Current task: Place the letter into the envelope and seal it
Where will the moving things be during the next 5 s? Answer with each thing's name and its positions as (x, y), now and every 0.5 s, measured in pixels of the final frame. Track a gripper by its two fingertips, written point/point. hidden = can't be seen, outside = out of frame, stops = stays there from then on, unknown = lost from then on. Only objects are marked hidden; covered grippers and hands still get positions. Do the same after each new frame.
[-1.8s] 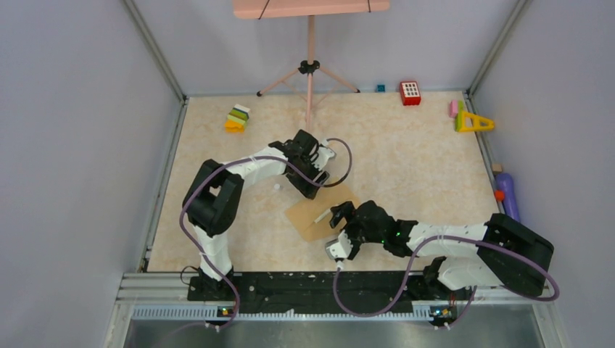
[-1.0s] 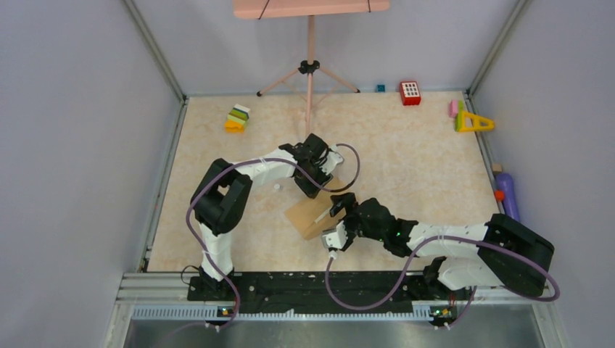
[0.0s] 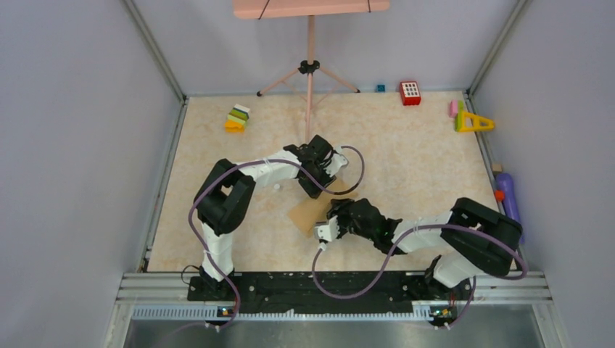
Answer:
brown paper envelope: (322, 206) (322, 206) (323, 206) (324, 206) (327, 207) (331, 209) (333, 209) (335, 210) (334, 209) (332, 207) (330, 205)
robot's left gripper: (313, 192)/(317, 198) (314, 193)/(318, 198) (315, 193)/(318, 198) (315, 194)/(316, 195) (320, 210)/(320, 210) (321, 206)/(321, 206) (325, 206)/(325, 206) (326, 207)/(326, 207) (326, 205)/(326, 205) (328, 205)/(328, 205) (335, 206)/(335, 206)
robot's right gripper: (332, 208)/(331, 200) (325, 205)/(325, 205) (321, 207)/(321, 207) (321, 206)/(321, 206) (325, 205)/(325, 204) (334, 204)/(334, 204) (334, 198)/(334, 198) (342, 198)/(342, 198) (348, 212)/(348, 212) (343, 208)/(343, 208) (343, 204)/(343, 203)

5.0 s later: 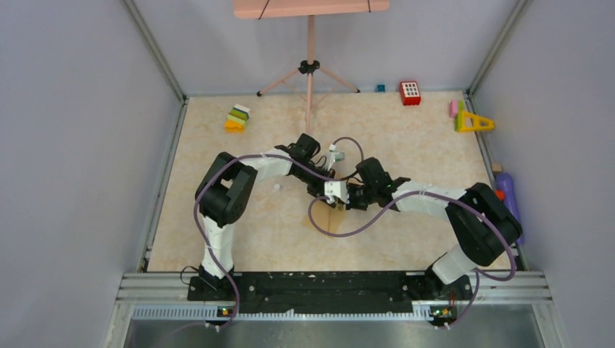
robot's left gripper: (335, 206)/(335, 206) (337, 207)/(337, 207) (336, 207)/(336, 207) (336, 207)/(336, 207) (335, 206)/(335, 206) (334, 207)/(334, 207) (332, 212)/(332, 212) (328, 216)/(328, 216) (328, 215)/(328, 215) (330, 206)/(330, 206) (331, 201)/(331, 201)

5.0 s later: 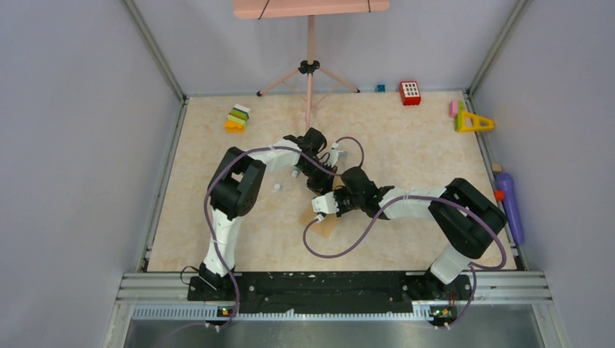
robot's left gripper: (331, 201)/(331, 201) (329, 202)/(329, 202) (330, 210)/(330, 210) (328, 215)/(328, 215) (326, 218)/(326, 218) (327, 213)/(327, 213) stops

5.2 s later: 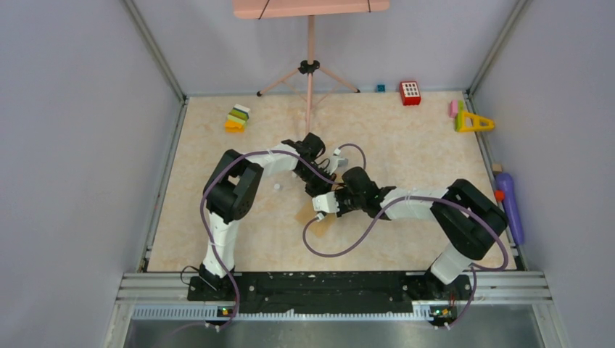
robot's right gripper: (337, 197)/(337, 197) (342, 191)/(342, 191) (344, 186)/(344, 185) (349, 190)/(349, 189) (338, 198)/(338, 198) (339, 200)/(339, 199) (339, 200)/(339, 199) (337, 201)/(337, 201) (328, 207)/(328, 206) stops

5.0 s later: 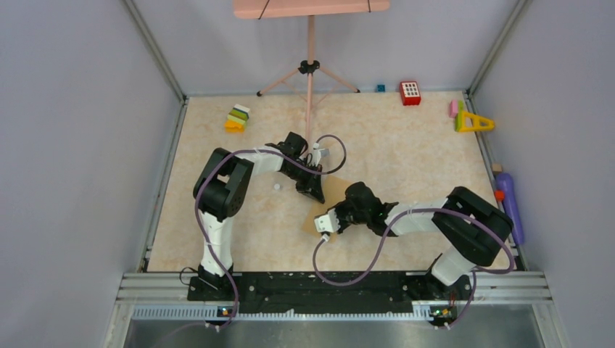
robot's right gripper: (328, 211)/(328, 210) (327, 216)/(327, 215) (327, 219)/(327, 219) (328, 222)/(327, 222) (331, 214)/(331, 214) (334, 203)/(334, 202) (340, 194)/(340, 194) (337, 198)/(337, 197) (330, 206)/(330, 206) (328, 207)/(328, 207) (328, 211)/(328, 210)

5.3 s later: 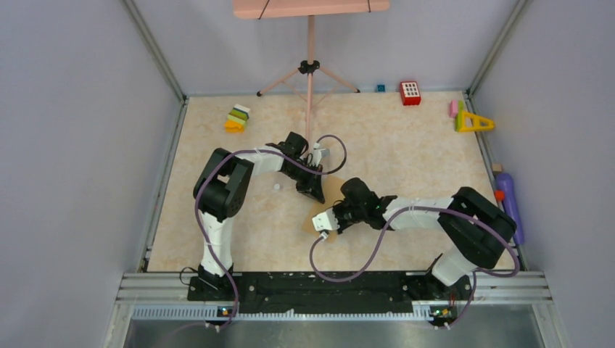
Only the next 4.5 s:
brown paper envelope: (329, 209) (329, 209) (328, 210) (332, 209) (332, 201) (332, 193) stops
robot's left gripper: (324, 202)/(324, 202) (323, 199)/(326, 200) (310, 186)/(318, 193) (305, 218)/(316, 229) (327, 227)/(336, 237) (357, 204)/(369, 214) (335, 167)/(345, 179) (281, 164)/(297, 170) (268, 159)/(286, 163) (267, 156)/(285, 160)
robot's right gripper: (328, 217)/(328, 217) (324, 213)/(323, 211) (338, 204)/(333, 183) (358, 176)/(362, 152) (365, 167)/(374, 142) (377, 141)/(393, 116) (354, 185)/(355, 161) (343, 209)/(337, 188) (327, 216)/(320, 196) (319, 206)/(315, 185)

